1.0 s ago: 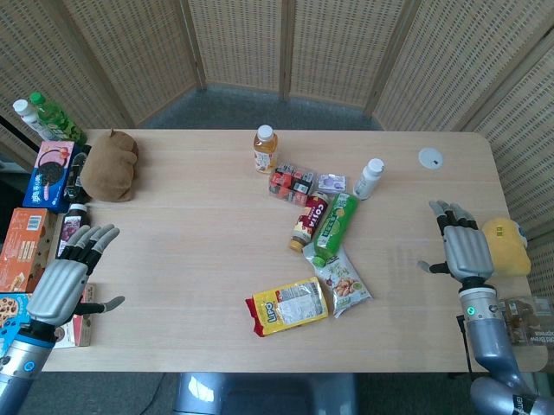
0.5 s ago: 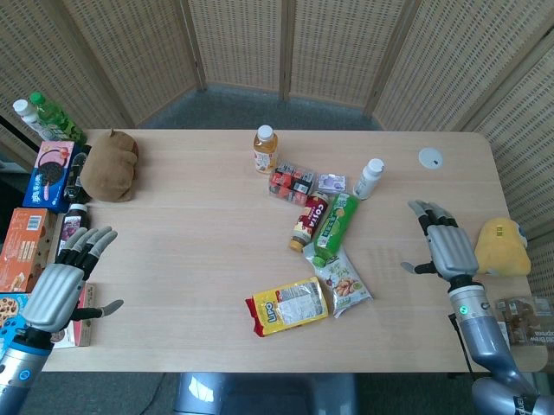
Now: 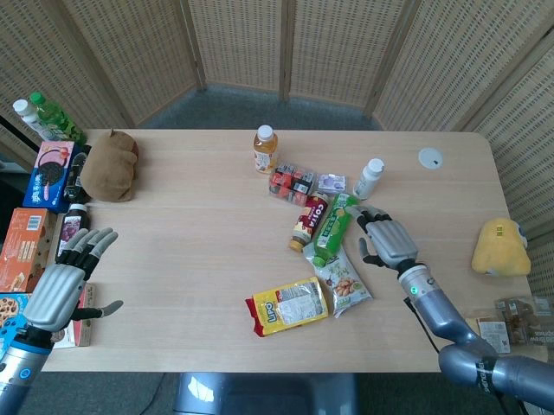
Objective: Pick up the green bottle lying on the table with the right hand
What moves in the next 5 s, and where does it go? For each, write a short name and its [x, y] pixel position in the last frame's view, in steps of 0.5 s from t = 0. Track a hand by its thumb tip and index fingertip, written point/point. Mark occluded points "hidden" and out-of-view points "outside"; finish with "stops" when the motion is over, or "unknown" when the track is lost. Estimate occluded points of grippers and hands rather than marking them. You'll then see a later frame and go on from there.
green plastic bottle: [334, 228] [334, 228] [343, 226] [354, 223] [353, 218] [354, 217] [358, 221] [357, 221] [358, 220] [365, 228] [371, 234]
left robot hand: [122, 303]/[118, 233] [120, 301]/[116, 233] [120, 300]/[115, 232] [120, 300]/[113, 232] [116, 301]/[108, 234] [113, 302]/[104, 235] [112, 303]/[103, 235] [108, 305]/[97, 237] [101, 308]/[89, 239] stops
right robot hand: [361, 239]/[346, 208] [330, 258]/[316, 215] [346, 261]/[330, 221] [360, 259]/[348, 221] [360, 252]/[344, 213] [362, 252]/[345, 211] [371, 256]/[354, 213] [367, 255]/[349, 212] [358, 252]/[337, 212] [363, 253]/[342, 213] [369, 254]/[348, 215]

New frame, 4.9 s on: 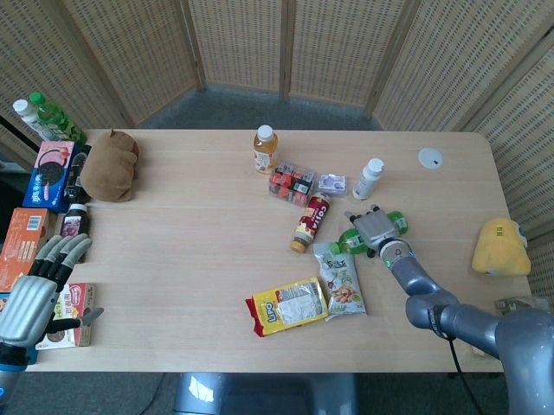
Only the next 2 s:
green plastic bottle: [370, 233] [374, 239] [374, 227] [362, 194] [355, 175]
right robot hand: [369, 254]/[346, 214] [370, 253]/[355, 223] [368, 245]/[357, 209] [360, 216]/[347, 174] [356, 199]/[341, 152]

